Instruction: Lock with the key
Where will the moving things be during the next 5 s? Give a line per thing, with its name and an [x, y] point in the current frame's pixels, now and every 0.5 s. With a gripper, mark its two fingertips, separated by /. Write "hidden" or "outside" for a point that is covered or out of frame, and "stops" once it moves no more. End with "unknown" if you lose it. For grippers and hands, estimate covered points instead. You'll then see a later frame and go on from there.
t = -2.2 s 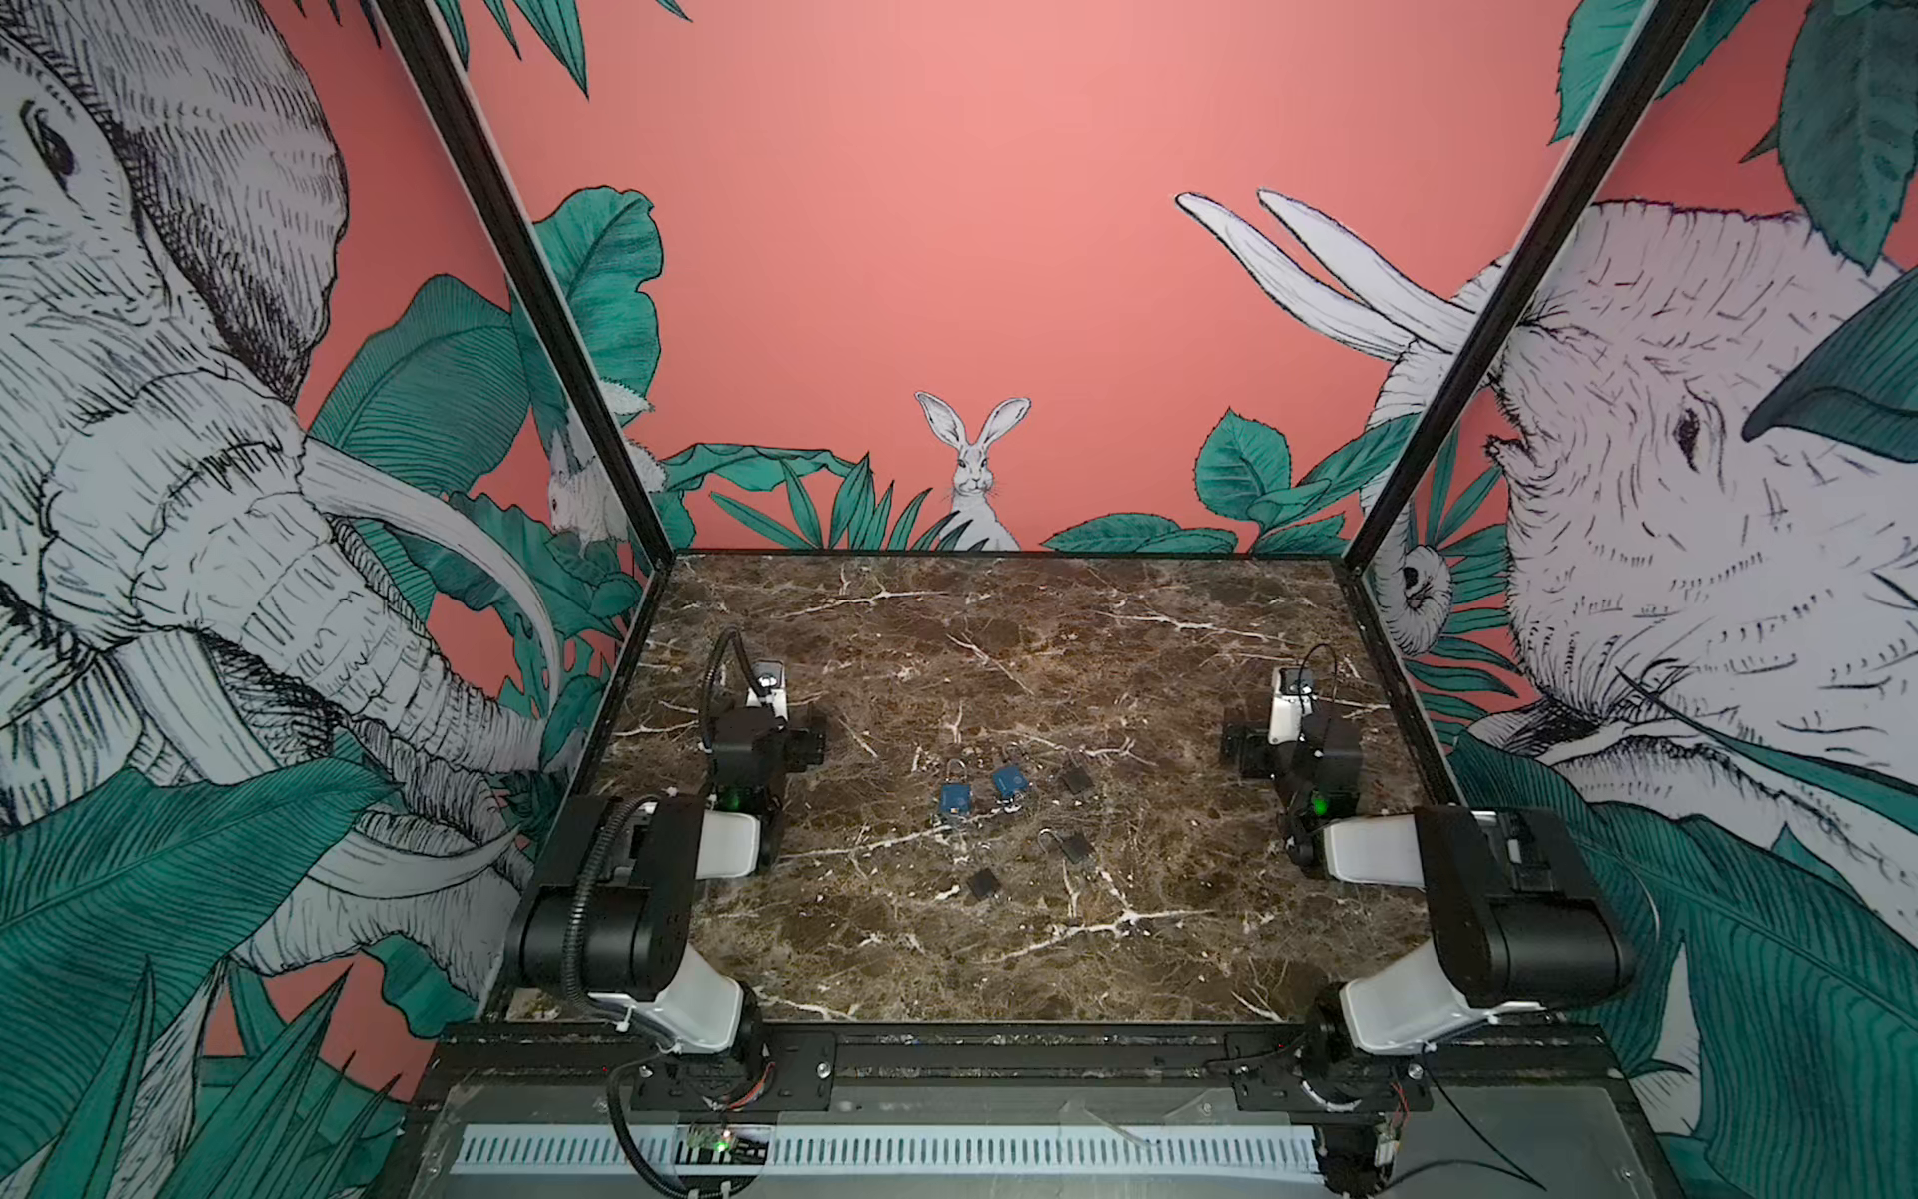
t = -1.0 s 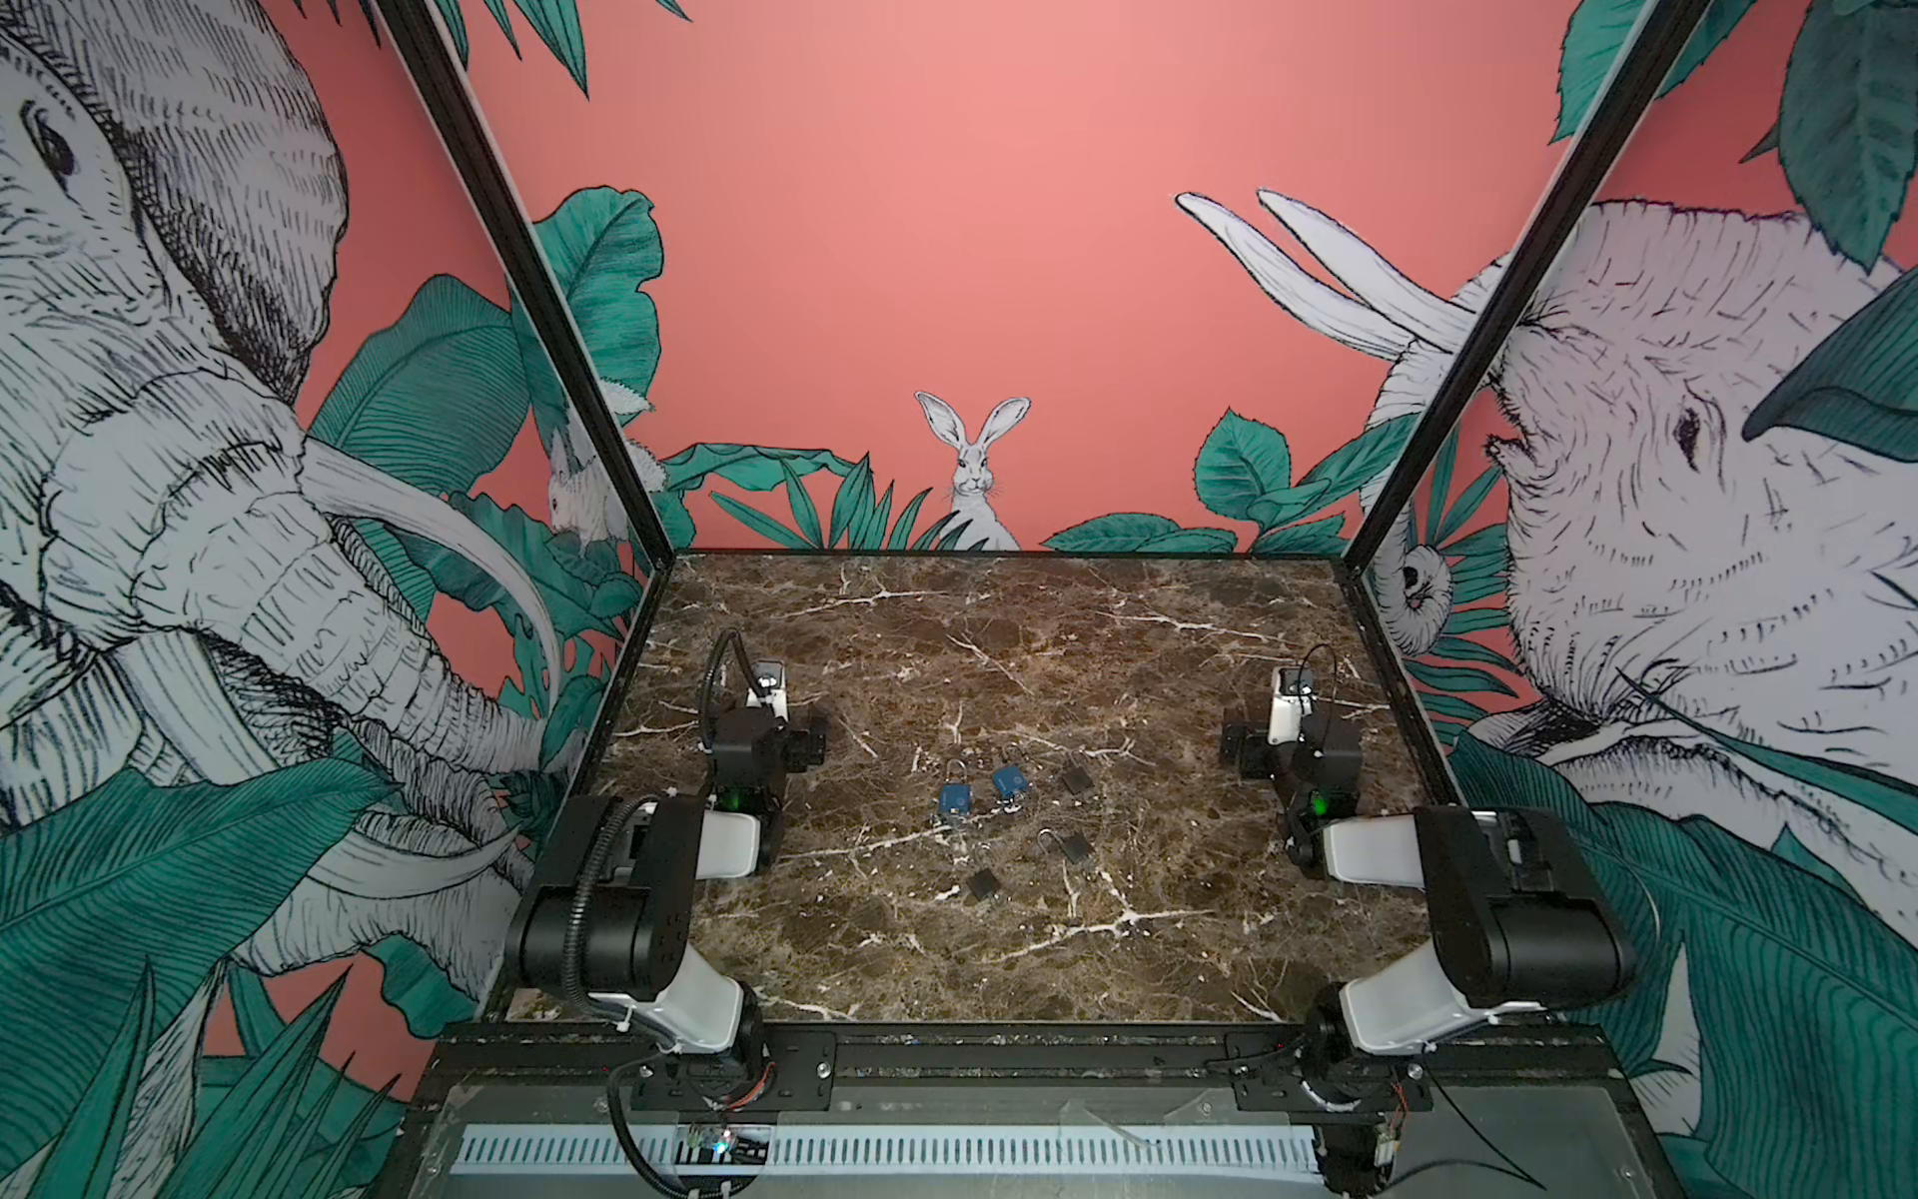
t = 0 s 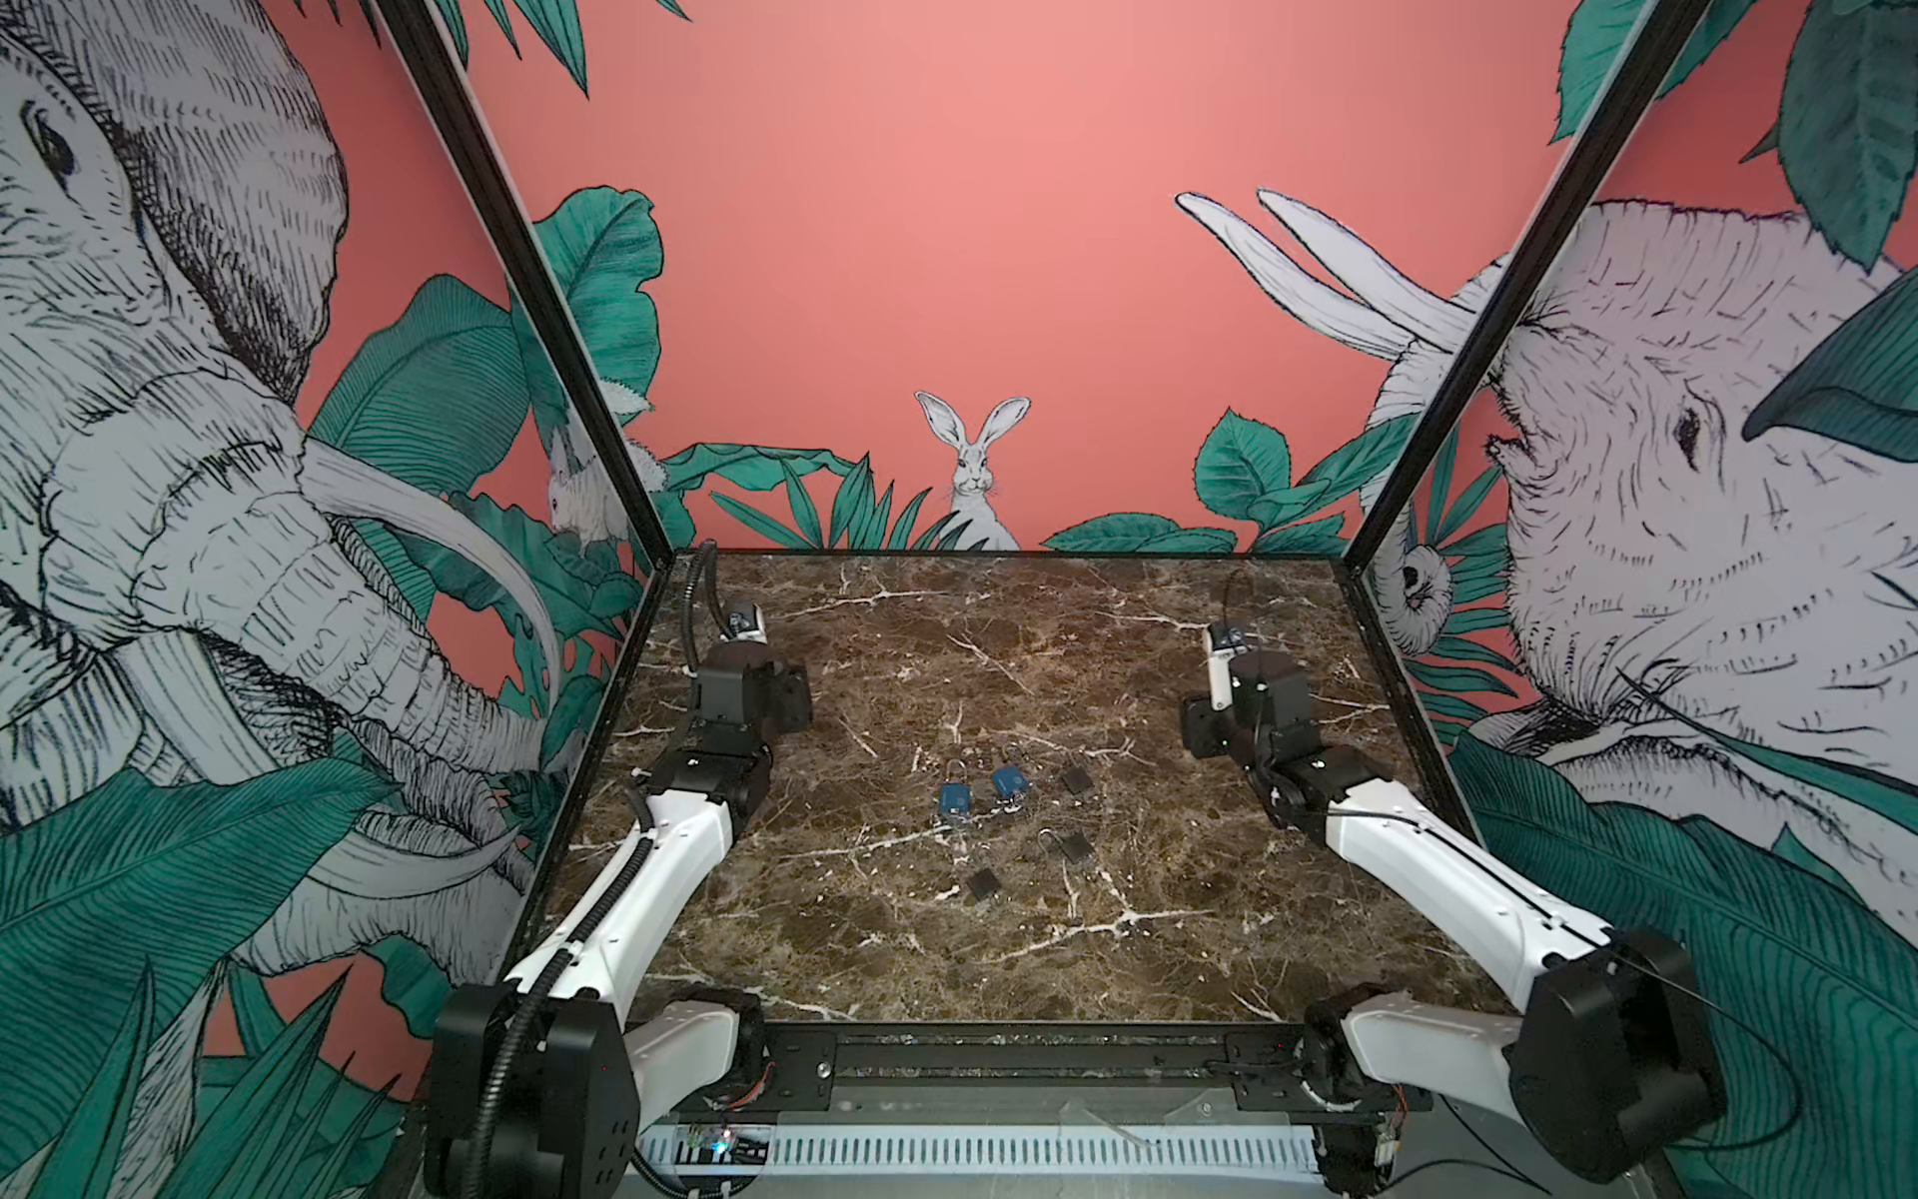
robot's left gripper: [741, 679]/[792, 671] [800, 729]/[845, 721] [801, 732]/[846, 725] [801, 733]/[845, 726] [801, 737]/[845, 730] [803, 741]/[843, 735] [883, 741]/[915, 739] [991, 739]/[1014, 735] [1046, 736]/[1062, 730] [1072, 741]/[1085, 737] [1080, 744]/[1090, 740]
robot's right gripper: [1183, 695]/[1230, 689] [1092, 772]/[1123, 758] [1067, 784]/[1092, 772] [1066, 786]/[1090, 773] [1066, 787]/[1087, 775] [1069, 784]/[1083, 776] [1071, 757]/[1086, 748] [1069, 772]/[1084, 762] stops

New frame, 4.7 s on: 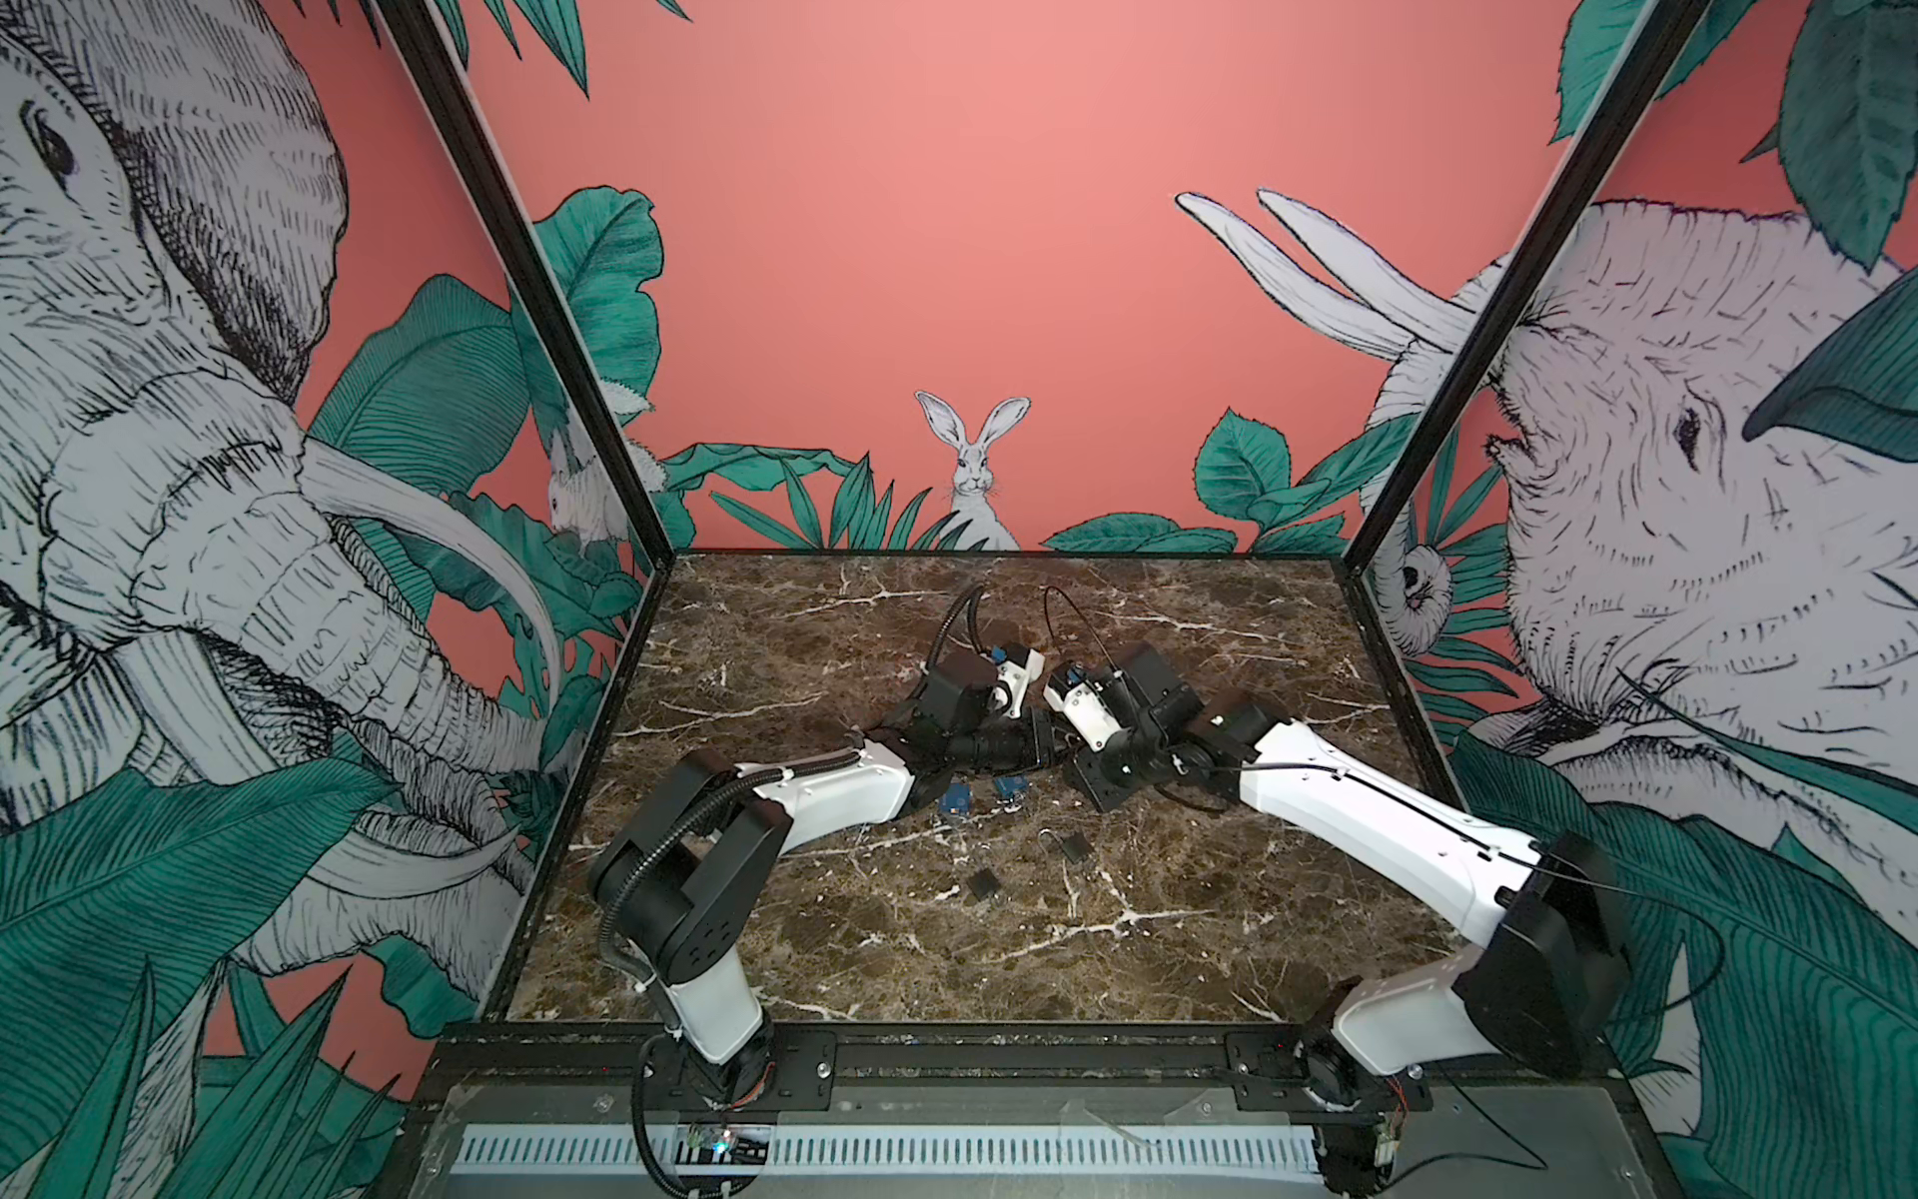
dark gray padlock: [1070, 764] [1070, 764] [1072, 758] [1079, 740] [1085, 723] [1092, 711] [1099, 703] [1103, 698] [1103, 698] [1085, 685] [1070, 675]
small silver key: hidden hidden hidden hidden [1100, 737] [1104, 732] [1111, 722] [1115, 716] [1115, 716] [1098, 703] [1085, 694]
robot's left gripper: [1078, 744]/[1090, 740] [1081, 744]/[1089, 742] [1089, 735]/[1091, 735] [1089, 726]/[1090, 725] [1090, 704]/[1092, 703] [1105, 691]/[1106, 690] [1110, 686]/[1111, 685] [1112, 683]/[1114, 682] [1113, 682]/[1114, 680] [1072, 680]/[1092, 666] [1057, 672]/[1069, 671]
robot's right gripper: [1066, 778]/[1080, 768] [1065, 778]/[1080, 769] [1068, 779]/[1083, 769] [1073, 762]/[1106, 743] [1124, 763]/[1153, 755] [1107, 737]/[1131, 728] [1104, 725]/[1118, 718] [1099, 718]/[1111, 713] [1100, 717]/[1104, 715] [1107, 718]/[1111, 716] [1108, 747]/[1112, 745]

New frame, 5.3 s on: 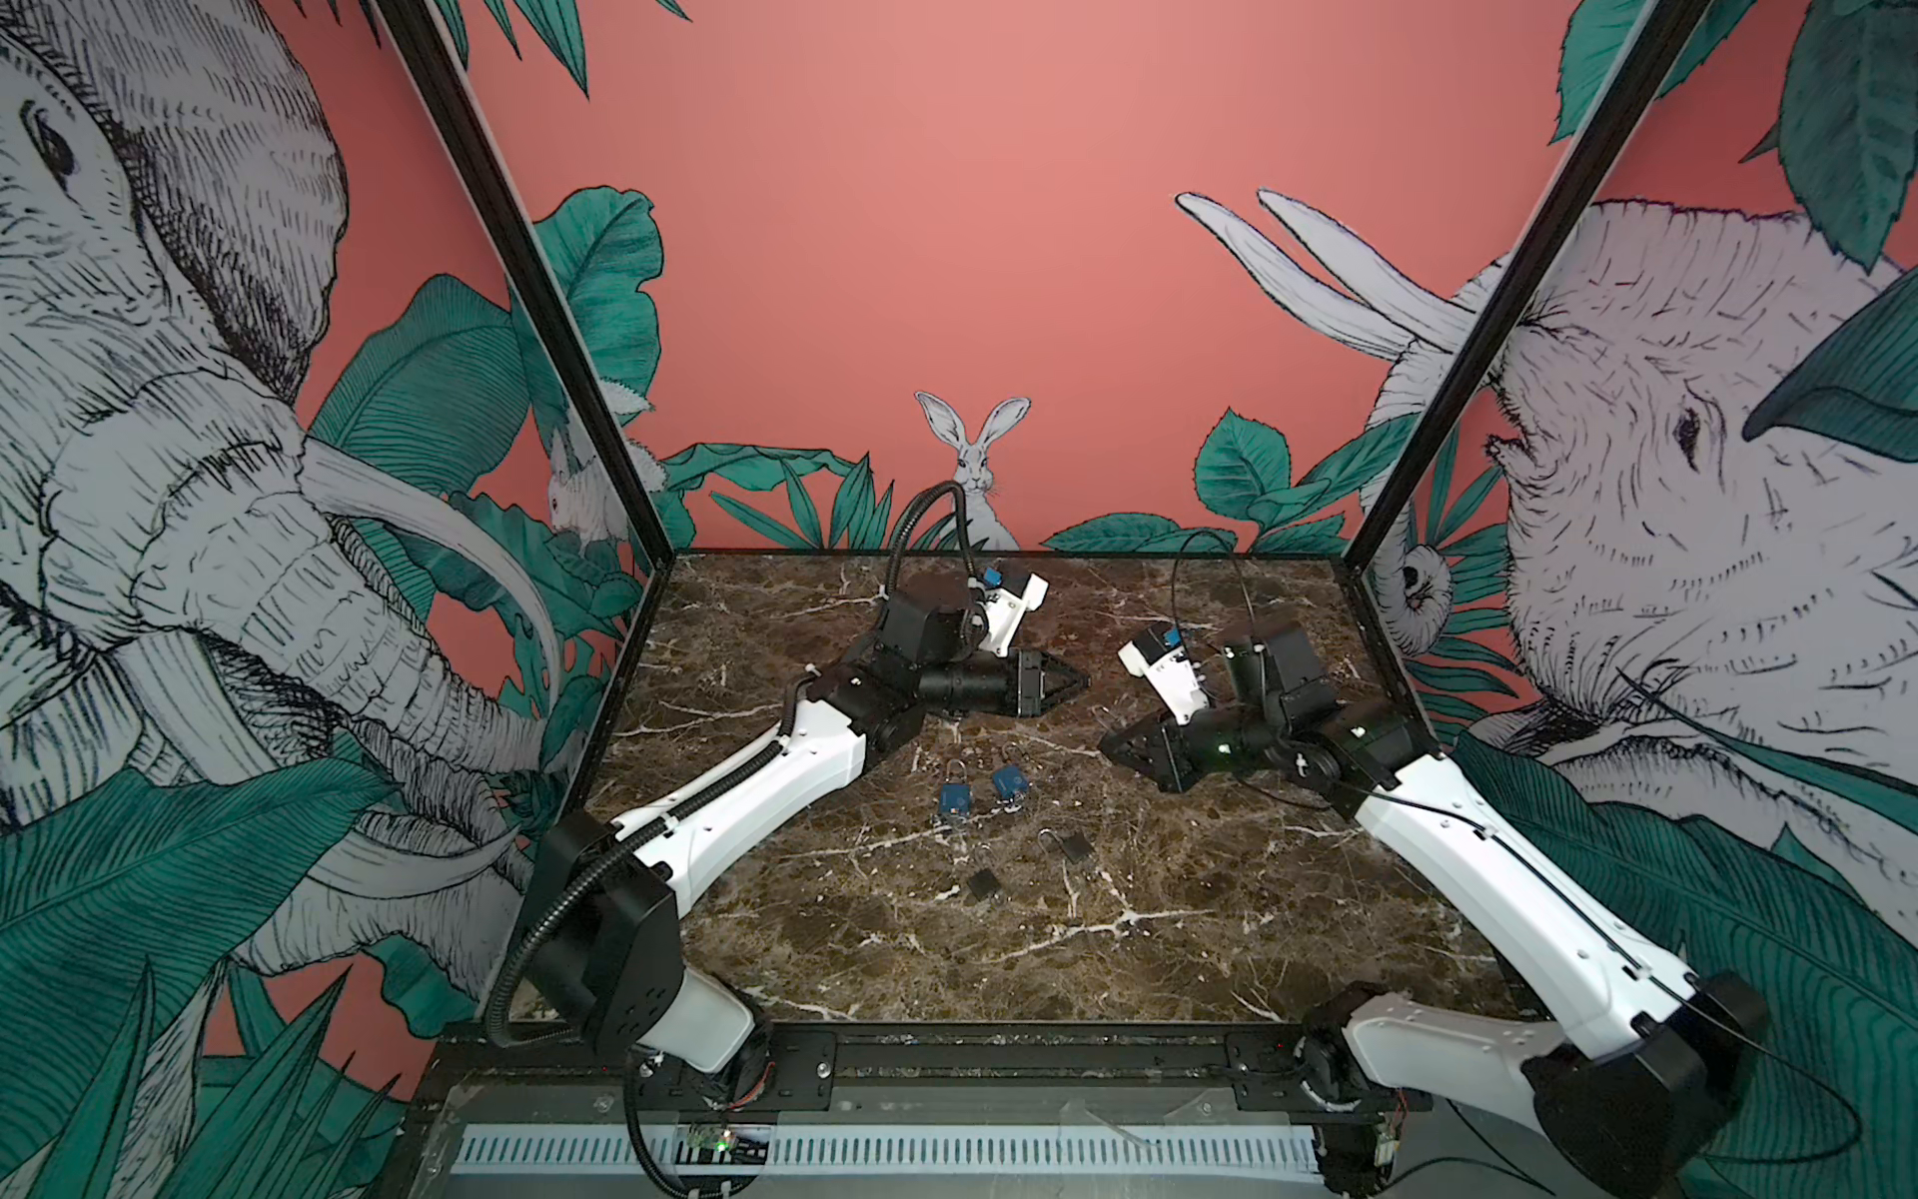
robot's left gripper: [1079, 683]/[1090, 683] [1096, 695]/[1107, 696] [1094, 693]/[1107, 694] [1111, 707]/[1124, 711] [1106, 700]/[1120, 704] [1097, 701]/[1112, 704] [1069, 695]/[1080, 696] [1067, 700]/[1074, 700] [1058, 701]/[1064, 701] stops
robot's right gripper: [1105, 750]/[1109, 747] [1103, 745]/[1107, 743] [1099, 745]/[1103, 743] [1100, 746]/[1103, 744] [1099, 749]/[1103, 747] [1097, 742]/[1100, 740] [1092, 737]/[1095, 735] [1085, 736]/[1087, 735] [1077, 737]/[1080, 736] stops

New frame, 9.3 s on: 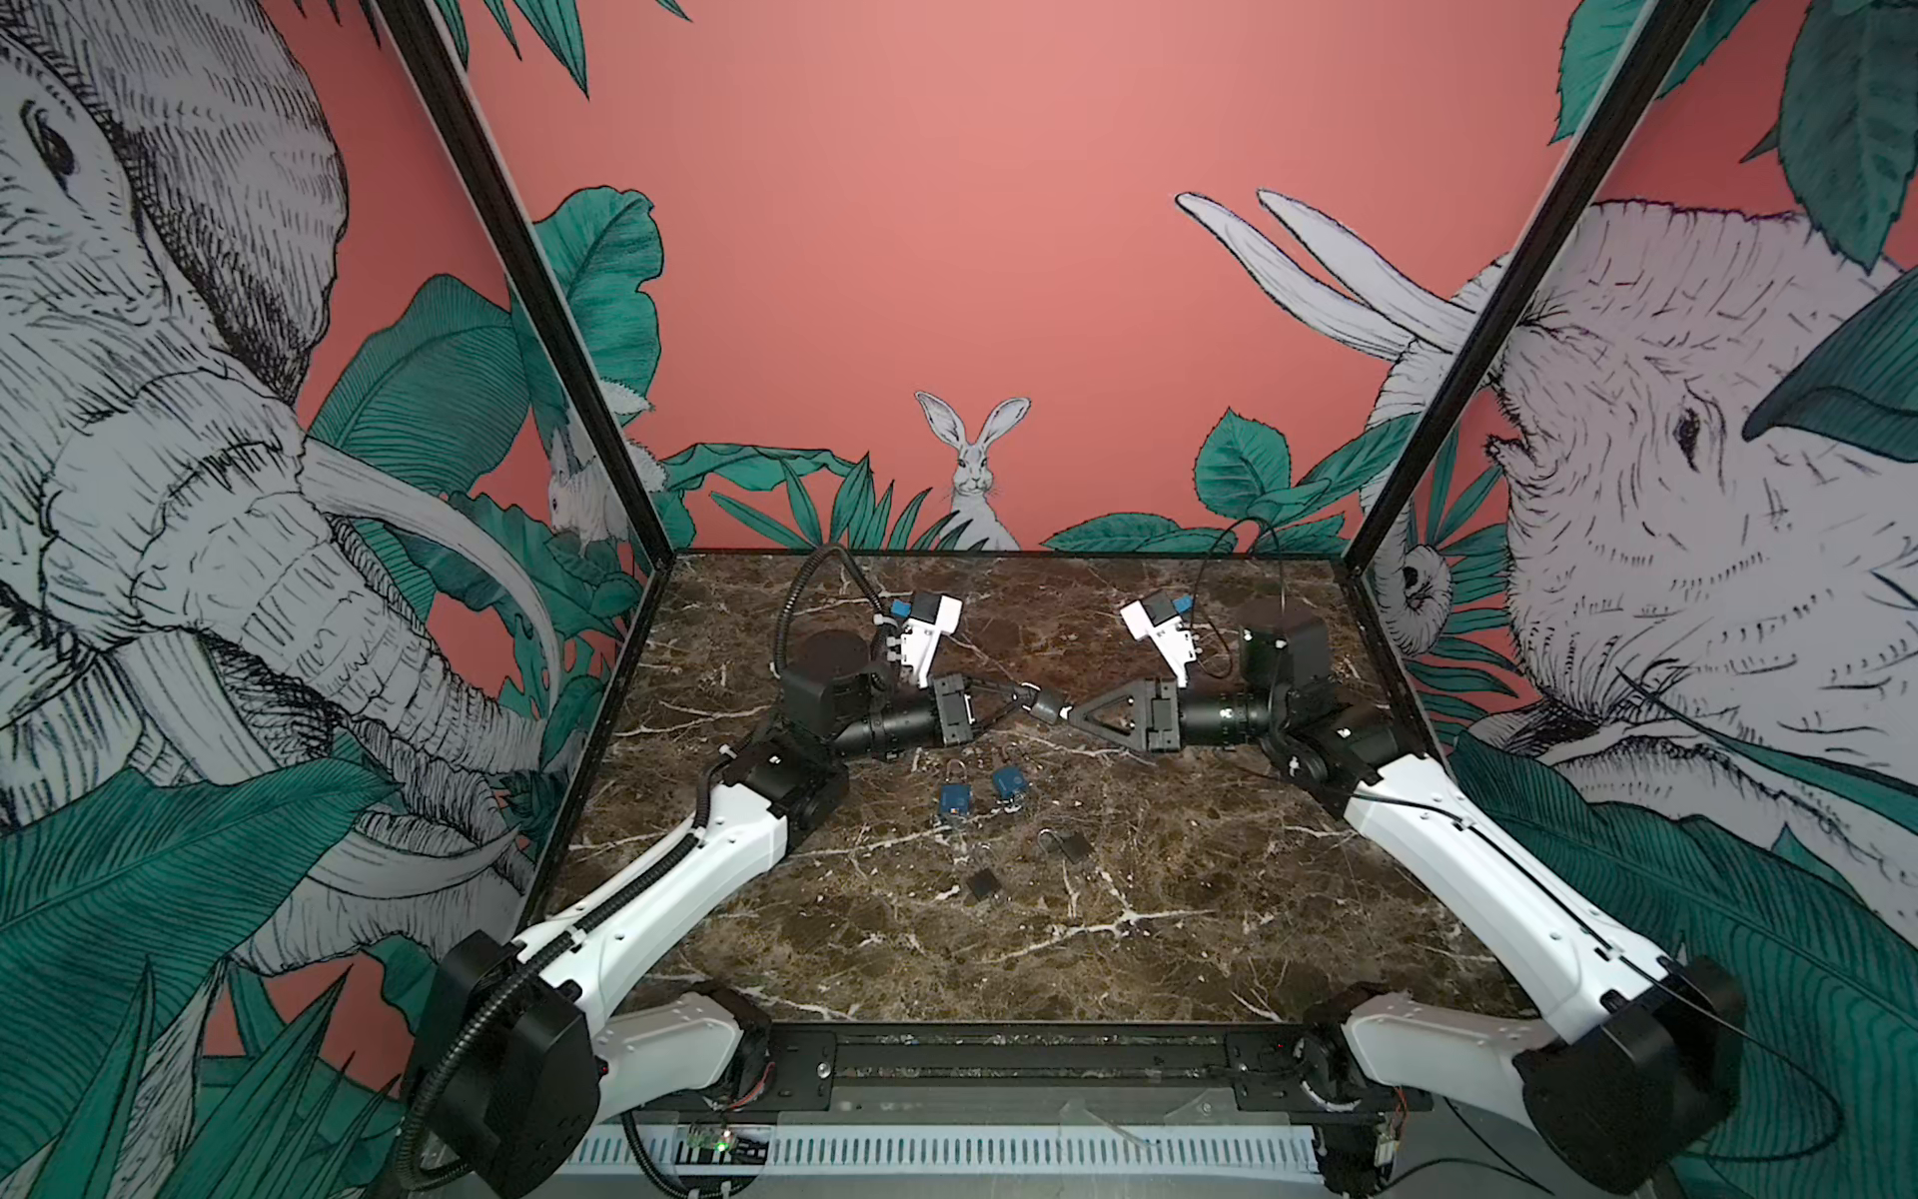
dark gray padlock: [1034, 698] [1033, 696] [1031, 693] [1022, 683] [1007, 668] [1040, 692] [1130, 738] [1183, 766] [1181, 776] stops
small silver key: [1067, 713] [1066, 711] [1064, 708] [1065, 707] [1067, 704] [1128, 701] [1216, 708] [1249, 717] [1247, 725] stops
robot's left gripper: [1026, 695]/[1027, 695] [1029, 691]/[1029, 691] [1029, 691]/[1030, 691] [1027, 685]/[1027, 685] [997, 660]/[997, 659] [1015, 676]/[1016, 676] [1136, 722]/[1137, 721] [1179, 758]/[1180, 758] [1178, 767]/[1180, 766] [1172, 772]/[1185, 767] [1140, 743]/[1162, 736]
robot's right gripper: [1070, 719]/[1076, 720] [1068, 717]/[1076, 718] [1067, 716]/[1071, 717] [1066, 719]/[1066, 719] [1076, 720]/[1076, 720] [1121, 712]/[1121, 712] [1230, 704]/[1230, 704] [1252, 714]/[1252, 714] [1247, 723]/[1247, 723] [1247, 723]/[1247, 723] [1246, 743]/[1246, 743]

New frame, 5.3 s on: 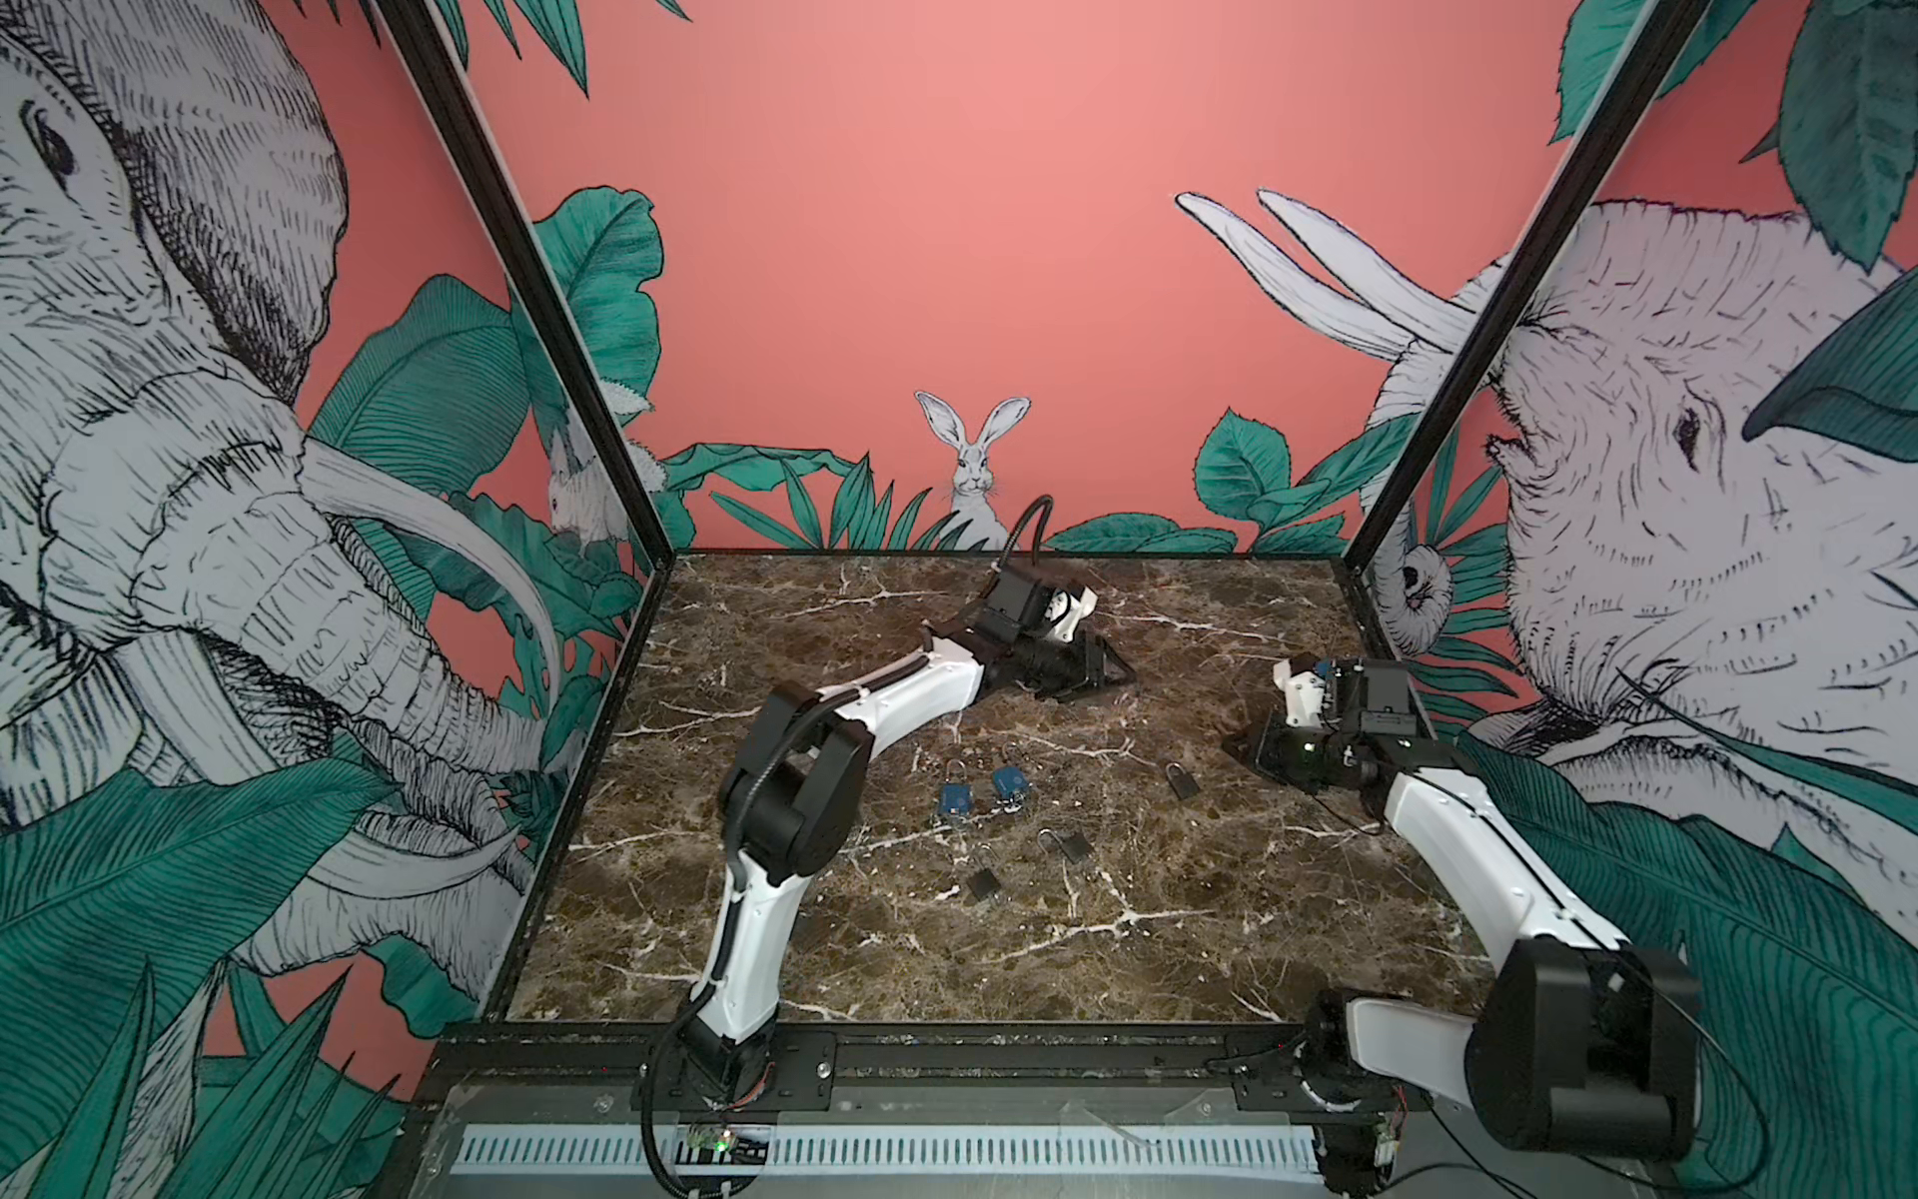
robot's left gripper: [1114, 686]/[1135, 678] [1061, 658]/[1083, 653] [1047, 664]/[1069, 658] [1045, 665]/[1066, 658] [1042, 663]/[1064, 657] [1031, 667]/[1053, 661] [962, 692]/[986, 683] [905, 743]/[935, 732] [897, 754]/[927, 743] stops
robot's right gripper: [1224, 743]/[1224, 743] [1209, 761]/[1209, 761] [1199, 764]/[1199, 764] [1198, 767]/[1198, 767] [1192, 772]/[1200, 776] [1198, 762]/[1209, 765] [1163, 786]/[1175, 785] [1097, 860]/[1120, 851] [1063, 853]/[1090, 841] stops

